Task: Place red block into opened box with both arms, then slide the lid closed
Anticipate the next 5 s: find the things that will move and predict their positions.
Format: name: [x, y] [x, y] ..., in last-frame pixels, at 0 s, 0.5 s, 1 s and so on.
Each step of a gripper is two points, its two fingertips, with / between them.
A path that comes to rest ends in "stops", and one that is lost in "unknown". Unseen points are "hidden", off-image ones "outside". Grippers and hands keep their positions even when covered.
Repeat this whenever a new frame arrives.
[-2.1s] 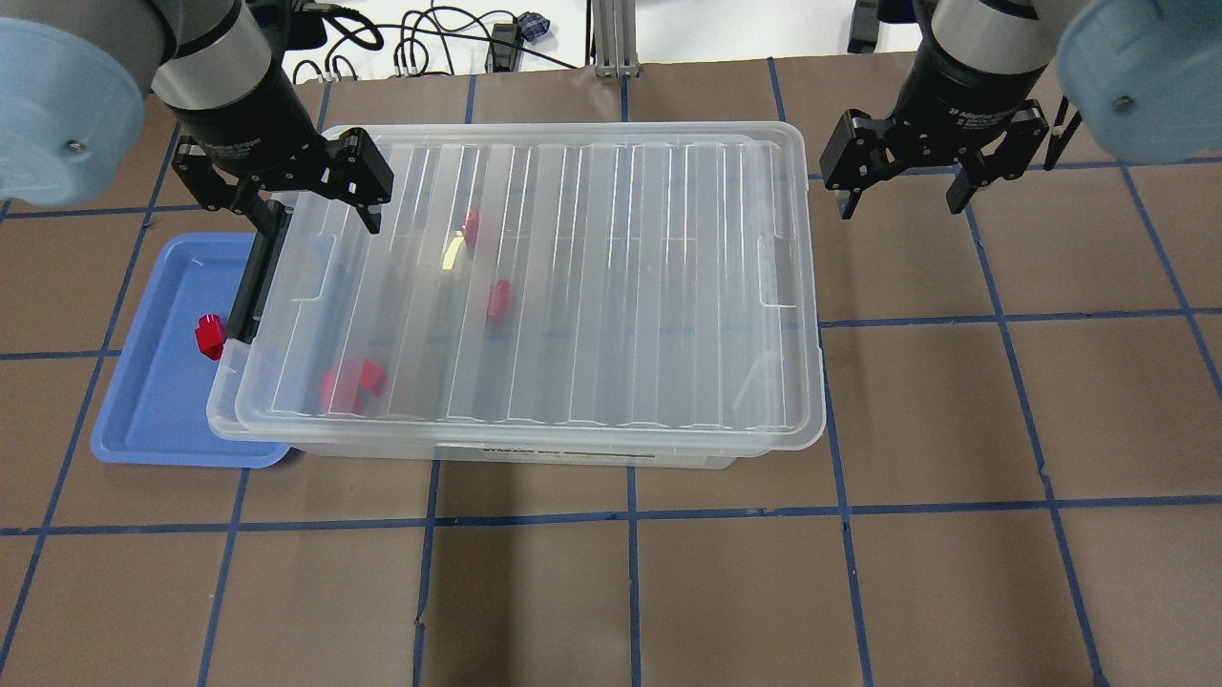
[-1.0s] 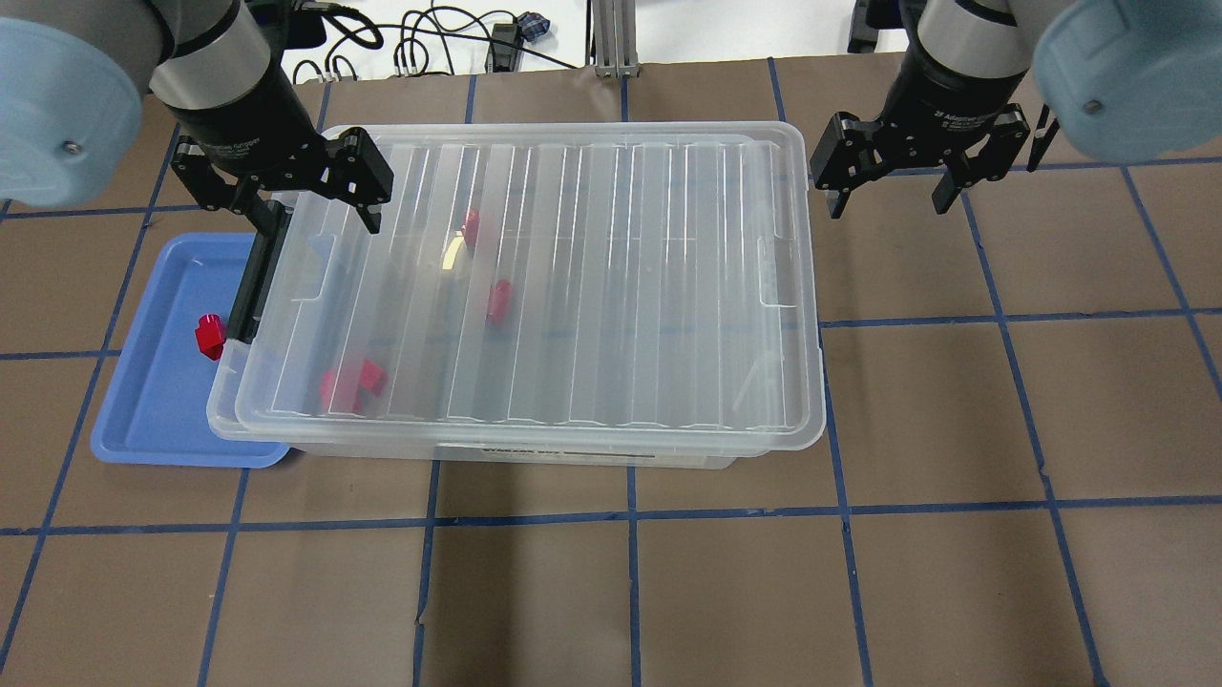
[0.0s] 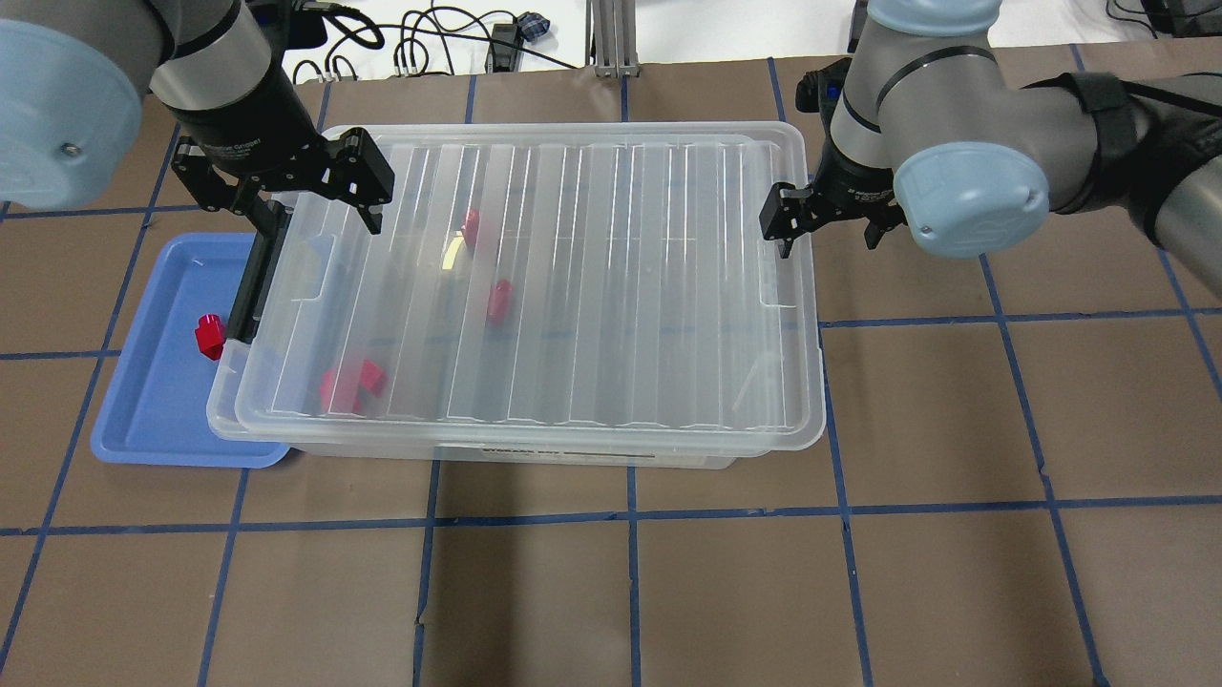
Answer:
clear plastic lid: [542, 282] [579, 282] [651, 281] [694, 281] [708, 281] stops
red block: [210, 336] [210, 336] [210, 336] [210, 336] [210, 336] [210, 336] [210, 336] [210, 336] [210, 336] [199, 323] [170, 288]
robot's left gripper: [278, 231]/[375, 226] [280, 232]/[376, 227] [275, 229]/[371, 224] [245, 186]/[346, 179] [179, 203]/[274, 184] [106, 268]/[181, 249] [116, 305]/[182, 282] [150, 324]/[210, 293] [178, 342]/[234, 309] [213, 346]/[237, 332] [178, 312]/[202, 299]
robot's right gripper: [788, 247]/[867, 239] [829, 248]/[909, 235] [901, 232]/[985, 221] [947, 224]/[1034, 214] [963, 222]/[1051, 213] [961, 189]/[1056, 178] [855, 172]/[954, 162] [837, 178]/[937, 169] stops

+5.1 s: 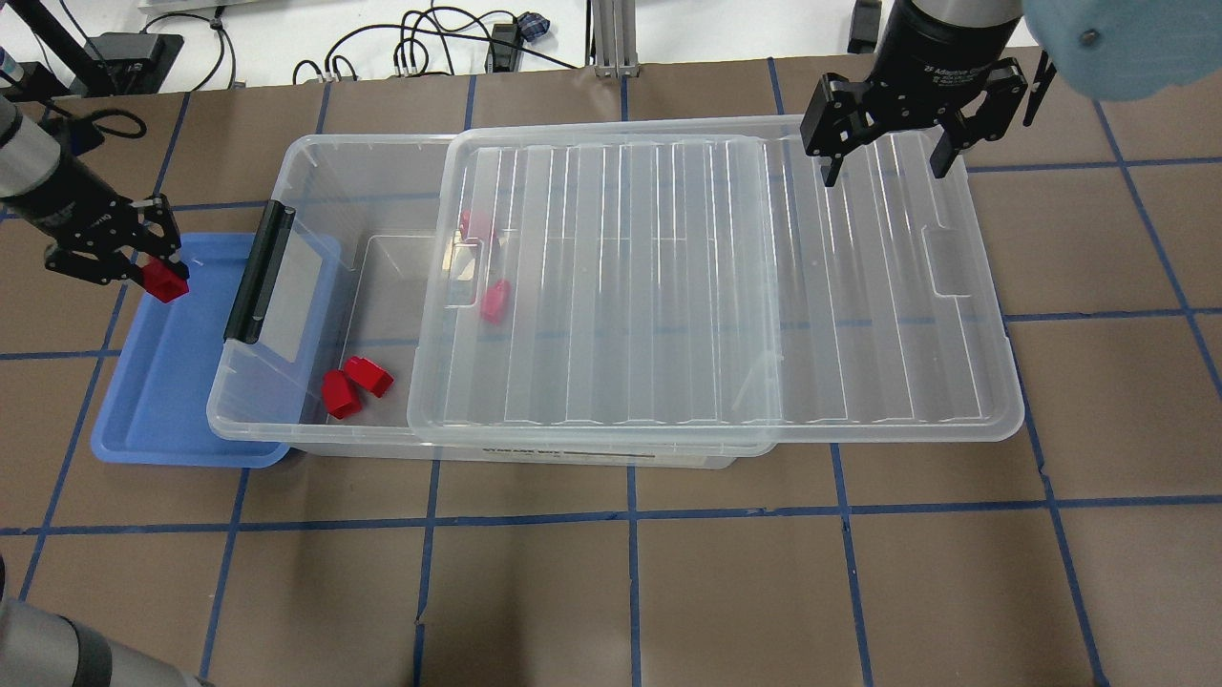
clear plastic lid: [708, 281] [708, 281] [708, 281] [708, 281] [708, 281] [708, 281] [708, 281] [707, 280] [662, 279] [574, 280] [546, 279]
red block: [162, 279] [201, 235] [291, 255] [348, 275] [379, 287] [401, 302] stops
robot's left gripper: [161, 289]/[187, 276] [193, 233]/[224, 224] [285, 264]/[315, 257] [348, 280]/[376, 275] [364, 277]/[391, 274] [336, 242]/[401, 237] [315, 203]/[395, 199] [297, 207]/[388, 205] [297, 224]/[388, 219] [284, 233]/[380, 225] [282, 231]/[379, 221]
robot's right gripper: [832, 177]/[931, 170] [832, 177]/[931, 170] [832, 177]/[932, 170] [883, 164]/[986, 157] [1032, 170]/[1142, 167] [1075, 219]/[1181, 210] [1032, 268]/[1127, 260] [1001, 289]/[1090, 284] [949, 282]/[1035, 275] [852, 275]/[933, 258] [824, 266]/[904, 249]

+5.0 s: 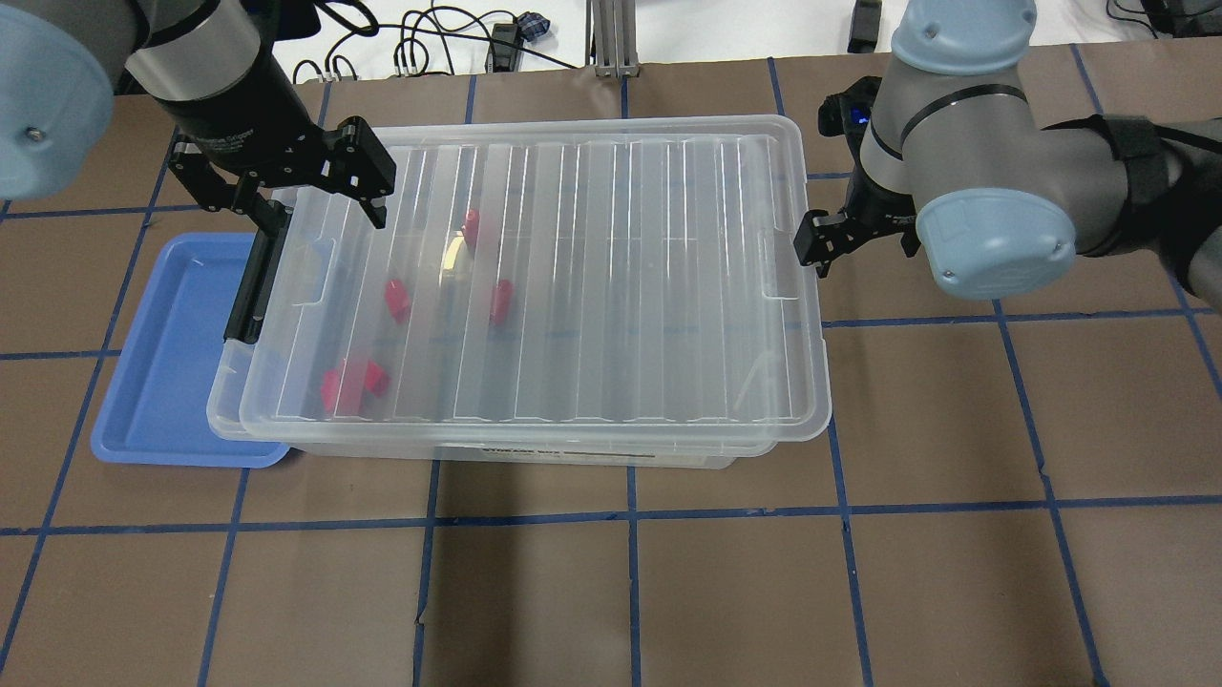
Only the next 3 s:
robot's left gripper: [282, 231]/[379, 221] [288, 231]/[383, 220] [290, 225]/[385, 215] [292, 208]/[386, 197] [298, 204]/[389, 194] [312, 206]/[400, 196] [317, 202]/[404, 192]
robot's right gripper: [824, 266]/[904, 249] [818, 245]/[900, 227] [812, 180]/[905, 172] [828, 188]/[929, 191] [839, 191]/[942, 194] stops

